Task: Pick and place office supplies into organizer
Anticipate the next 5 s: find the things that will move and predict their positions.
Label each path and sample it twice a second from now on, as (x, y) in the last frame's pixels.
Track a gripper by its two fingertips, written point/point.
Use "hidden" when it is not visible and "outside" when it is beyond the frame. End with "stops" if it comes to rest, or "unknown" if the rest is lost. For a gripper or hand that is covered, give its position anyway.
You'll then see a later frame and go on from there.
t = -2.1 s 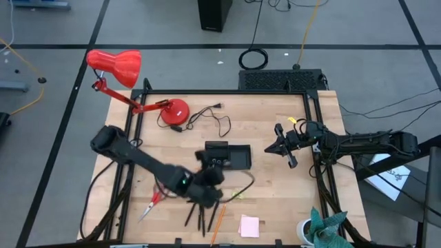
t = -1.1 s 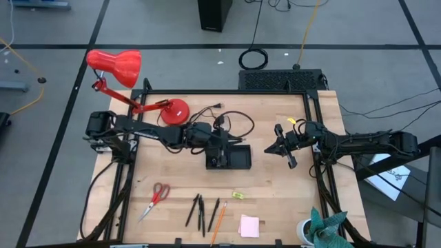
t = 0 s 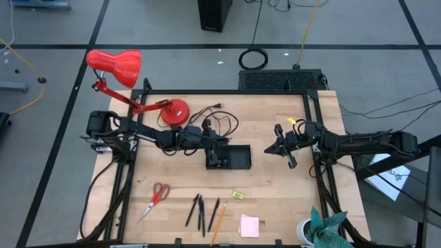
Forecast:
robot's left gripper: (229, 139)/(229, 140) (227, 138)/(227, 139) (226, 138)/(227, 140) (225, 134)/(228, 144) (216, 147)/(218, 156) (208, 175)/(211, 183) (192, 194)/(196, 201) (205, 200)/(208, 207) (227, 217)/(230, 225) (224, 212)/(229, 219) (225, 205)/(231, 211)

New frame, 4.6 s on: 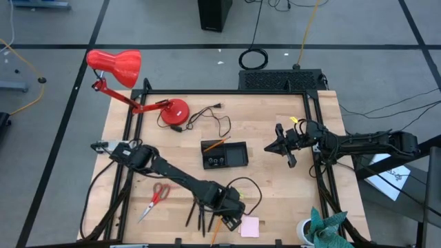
orange pencil: (218, 224) (221, 223) (224, 221) (224, 221) (223, 220) (219, 218) (215, 215) (210, 213) (209, 213) (205, 213) (203, 209)
black pen: (200, 213) (200, 213) (200, 213) (200, 213) (200, 213) (200, 213) (200, 213) (200, 213) (200, 213) (197, 212) (189, 208)
black pen: (203, 218) (203, 218) (203, 218) (203, 218) (203, 218) (203, 218) (203, 218) (203, 218) (203, 218) (198, 217) (187, 212)
black pen: (214, 215) (211, 215) (207, 215) (207, 215) (207, 215) (207, 215) (206, 215) (206, 215) (206, 215) (201, 214) (195, 209)
robot's left gripper: (225, 210)/(230, 217) (226, 205)/(231, 211) (235, 207)/(239, 214) (222, 203)/(226, 207) (218, 198)/(226, 203) (214, 199)/(221, 204) (209, 197)/(215, 201) (205, 195)/(209, 198) (207, 200)/(211, 202) (208, 199)/(211, 201) (213, 194)/(214, 195)

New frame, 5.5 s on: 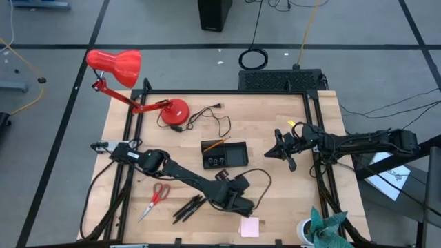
orange pencil: hidden hidden hidden hidden (247, 138) (228, 140) (215, 142) (215, 143) (216, 146) stops
robot's left gripper: (239, 184)/(239, 184) (246, 166)/(246, 167) (235, 142)/(235, 143) (217, 126)/(217, 127) (263, 141)/(263, 142) (234, 137)/(234, 138) (221, 134)/(221, 135) (221, 134)/(221, 134) (223, 137)/(223, 137) (226, 143)/(226, 143) (225, 144)/(225, 145)

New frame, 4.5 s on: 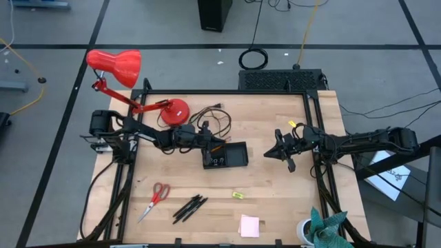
black pen: (186, 205) (186, 205) (186, 205) (186, 205) (186, 205) (186, 205) (185, 203) (183, 197) (183, 196) stops
robot's left gripper: (226, 143)/(226, 143) (225, 144)/(225, 145) (226, 144)/(226, 150) (220, 140)/(220, 148) (187, 167)/(190, 175) (191, 188)/(193, 195) (192, 187)/(194, 194) (190, 177)/(193, 184) (190, 180)/(195, 186) (184, 189)/(189, 194) (185, 188)/(186, 189)

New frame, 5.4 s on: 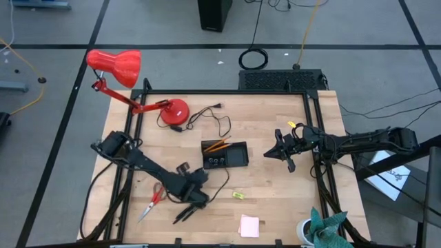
robot's left gripper: (198, 179)/(198, 180) (222, 171)/(222, 172) (225, 148)/(226, 149) (220, 144)/(221, 145) (221, 137)/(222, 138) (222, 130)/(223, 132) (222, 138)/(222, 139) (219, 139)/(220, 140) (220, 142)/(220, 143) (220, 142)/(221, 145) (220, 143)/(221, 148)

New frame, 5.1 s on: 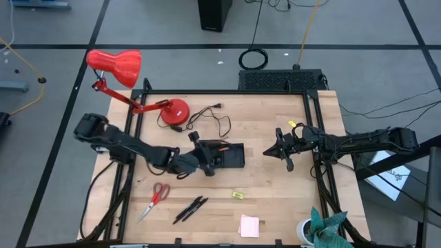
black pen: (189, 208) (189, 208) hidden hidden hidden hidden hidden hidden hidden hidden (216, 143)
black pen: (187, 212) (187, 212) (187, 211) (186, 210) (184, 209) (175, 213) (165, 217) (158, 220) stops
robot's left gripper: (218, 143)/(220, 148) (196, 178)/(197, 183) (197, 192)/(198, 197) (199, 194)/(201, 198) (200, 196)/(201, 200) (198, 196)/(199, 200) (193, 200)/(195, 204) (200, 200)/(201, 202) (212, 171)/(212, 171) (223, 153)/(223, 154) (224, 142)/(224, 143)

